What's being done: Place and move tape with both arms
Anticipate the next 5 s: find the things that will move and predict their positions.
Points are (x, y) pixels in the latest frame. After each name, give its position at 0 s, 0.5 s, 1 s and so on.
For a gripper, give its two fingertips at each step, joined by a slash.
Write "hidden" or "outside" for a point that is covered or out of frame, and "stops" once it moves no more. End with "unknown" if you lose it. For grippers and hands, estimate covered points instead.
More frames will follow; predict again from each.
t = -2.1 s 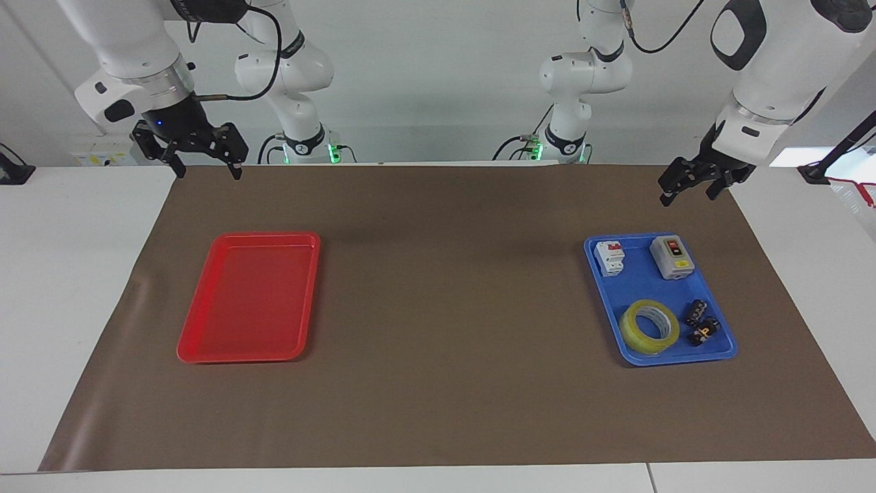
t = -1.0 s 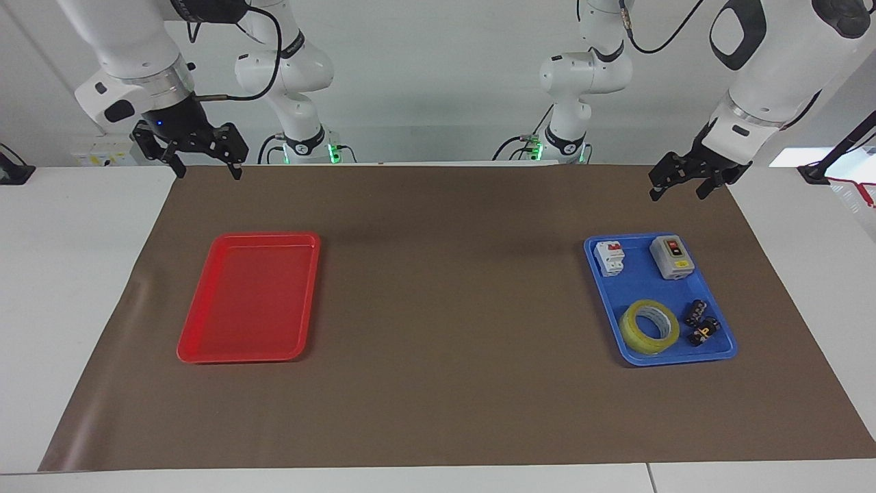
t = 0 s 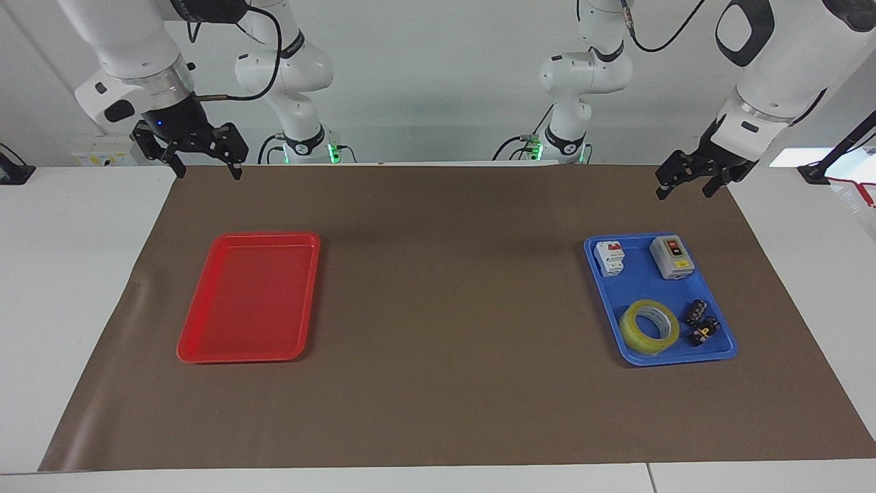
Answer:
yellow tape roll: (650, 326) (650, 326) (650, 326) (650, 326) (650, 326) (651, 319) (653, 302) (602, 297) (512, 293) (458, 292) (446, 288)
robot's left gripper: (665, 194)/(709, 191) (671, 212)/(714, 209) (667, 283)/(707, 280) (660, 310)/(698, 307) (651, 315)/(687, 312) (659, 317)/(672, 315) (670, 306)/(678, 305) (618, 296)/(626, 294) (525, 291)/(534, 288) (471, 291)/(479, 290) (459, 287)/(468, 285)

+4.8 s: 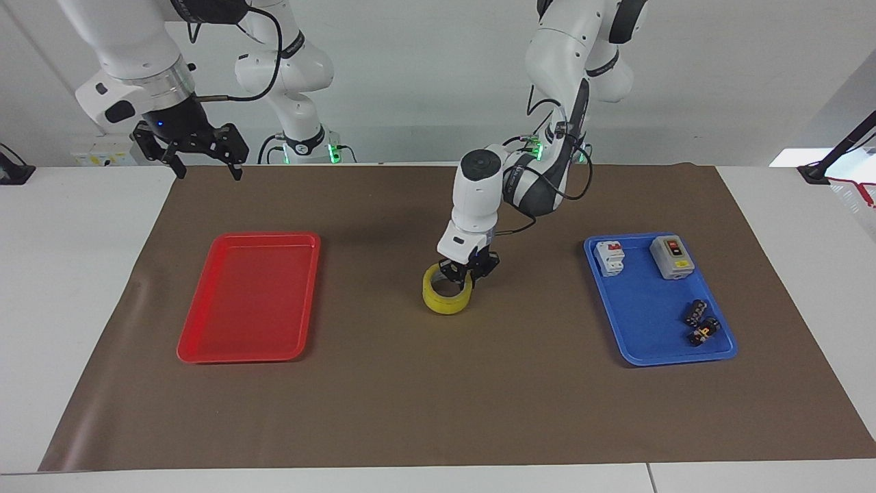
yellow tape roll: (448, 289) (443, 288) (443, 288) (443, 288) (443, 288) (443, 288) (443, 288) (443, 287) (430, 280) (348, 273) (268, 282)
robot's left gripper: (462, 288)/(470, 286) (453, 288)/(475, 285) (493, 285)/(530, 277) (578, 266)/(618, 259) (645, 238)/(687, 233) (669, 214)/(712, 209) stops
robot's right gripper: (184, 174)/(236, 175) (184, 174)/(236, 175) (212, 183)/(264, 182) (302, 238)/(349, 228) (391, 284)/(430, 274) (406, 305)/(443, 296) (406, 302)/(442, 293) (418, 301)/(429, 298) (412, 288)/(421, 286) (321, 286)/(331, 283) (245, 298)/(254, 295)

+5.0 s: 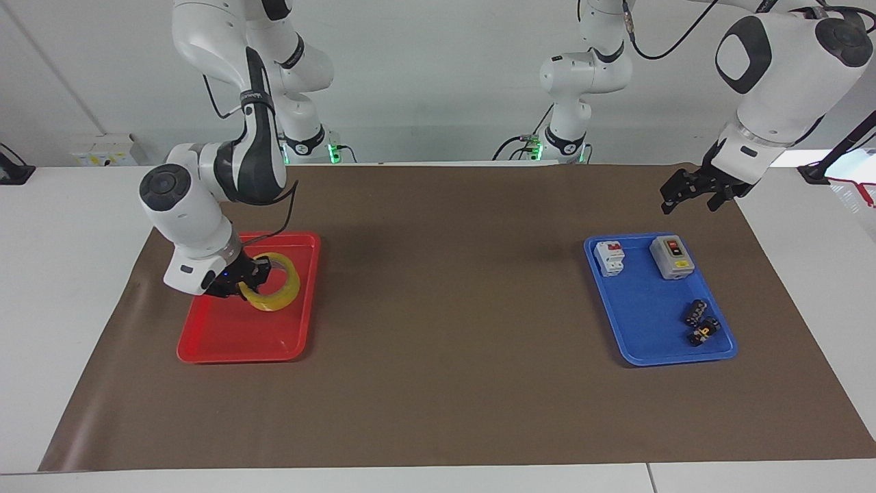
robot's right gripper: (245, 298)/(254, 294) (238, 299)/(247, 295) (235, 299)/(244, 295) (235, 300)/(245, 296) (218, 303)/(261, 287) (236, 276)/(281, 272) (187, 223)/(235, 226) (170, 172)/(221, 175) (180, 175)/(233, 177) stops

